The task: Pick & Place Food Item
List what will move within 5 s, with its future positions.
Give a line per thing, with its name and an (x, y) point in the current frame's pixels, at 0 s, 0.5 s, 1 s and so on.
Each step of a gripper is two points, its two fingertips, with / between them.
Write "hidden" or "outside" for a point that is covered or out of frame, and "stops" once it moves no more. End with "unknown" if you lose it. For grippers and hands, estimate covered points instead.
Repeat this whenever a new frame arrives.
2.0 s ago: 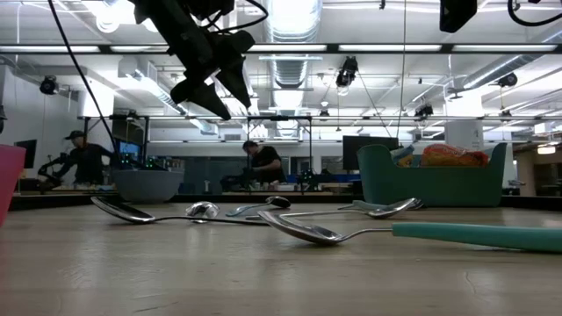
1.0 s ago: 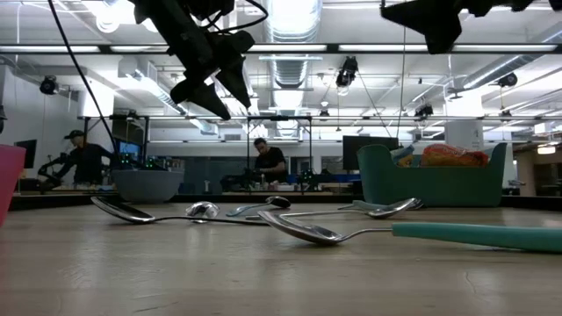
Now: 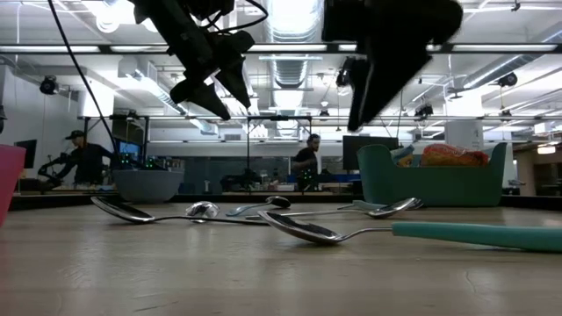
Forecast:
silver metal spoon: (338, 211) (338, 211) (338, 211) (338, 211) (338, 211) (339, 210) (339, 187) (389, 142) (474, 93) (546, 72) hidden
robot's right gripper: (362, 125)/(350, 133) (357, 164)/(345, 165) (360, 206)/(349, 202) (360, 224)/(350, 219) (353, 220)/(350, 218) (352, 219)/(352, 219) (348, 194)/(347, 194) (376, 125)/(376, 125) (496, 57)/(496, 58) outside outside

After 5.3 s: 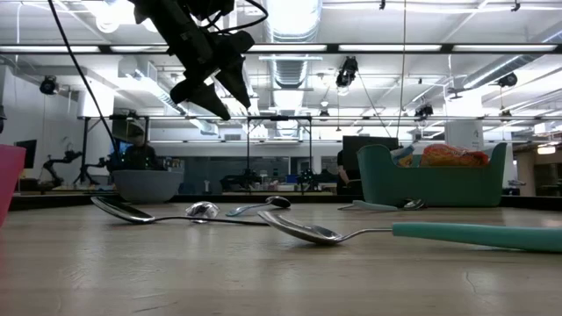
robot's right gripper: outside outside outside outside outside (549, 6)/(546, 17) (392, 7)/(391, 24) (345, 24)/(345, 44) (354, 81)/(353, 103) (347, 134)/(347, 152) (347, 173)/(348, 180)

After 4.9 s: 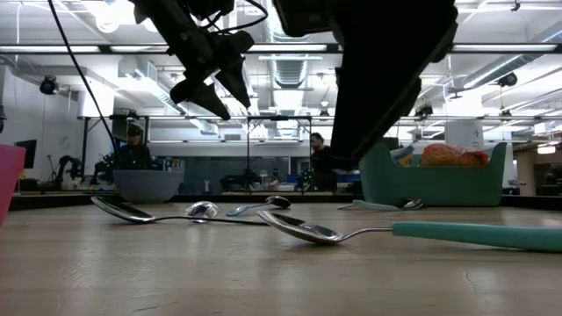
teal-handled spoon: (413, 232) (413, 232) (413, 232) (413, 232) (413, 231) (418, 203) (426, 158) (473, 72) (518, 5) hidden hidden
robot's right gripper: (342, 158)/(344, 169) (366, 207)/(363, 210) (373, 231)/(370, 229) (378, 246)/(374, 244) (375, 248)/(374, 247) (372, 247)/(372, 247) (364, 195)/(363, 196) (418, 54)/(417, 60) outside outside outside

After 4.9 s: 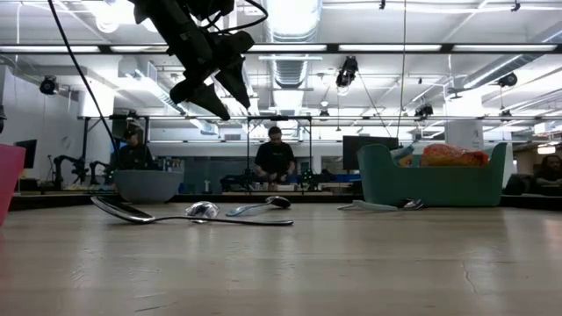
robot's right gripper: outside outside outside outside outside (440, 57)/(440, 67) (340, 65)/(338, 72) (274, 67)/(276, 78) (205, 160)/(215, 160) (175, 184)/(185, 183) (166, 209)/(176, 207)

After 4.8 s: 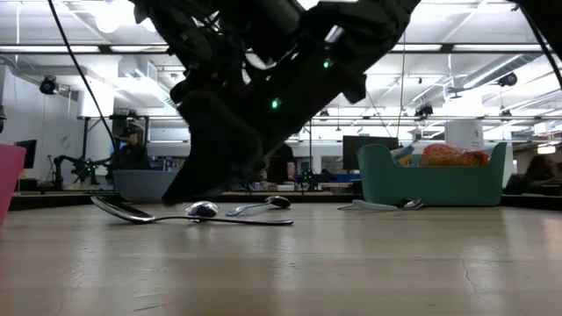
large silver spoon: (191, 215) (191, 215) (189, 215) (187, 215) (192, 199) (237, 150) (296, 115) hidden hidden hidden hidden
robot's right gripper: (168, 197)/(179, 196) (169, 216)/(179, 213) (176, 223)/(183, 221) (181, 224)/(181, 224) (184, 212)/(184, 212) (218, 163)/(218, 163) (340, 90)/(340, 90) (485, 60)/(485, 60) outside outside outside

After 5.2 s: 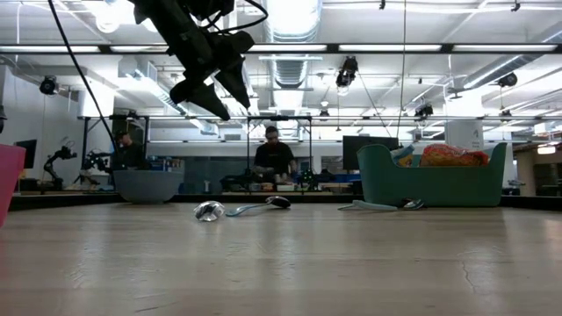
robot's right gripper: outside outside outside (548, 42)/(548, 46) (448, 101)/(443, 105) (408, 141)/(399, 138) (404, 184)/(395, 181) (401, 203)/(392, 200) (404, 208)/(395, 206) (405, 212)/(396, 209) (401, 211)/(401, 211)

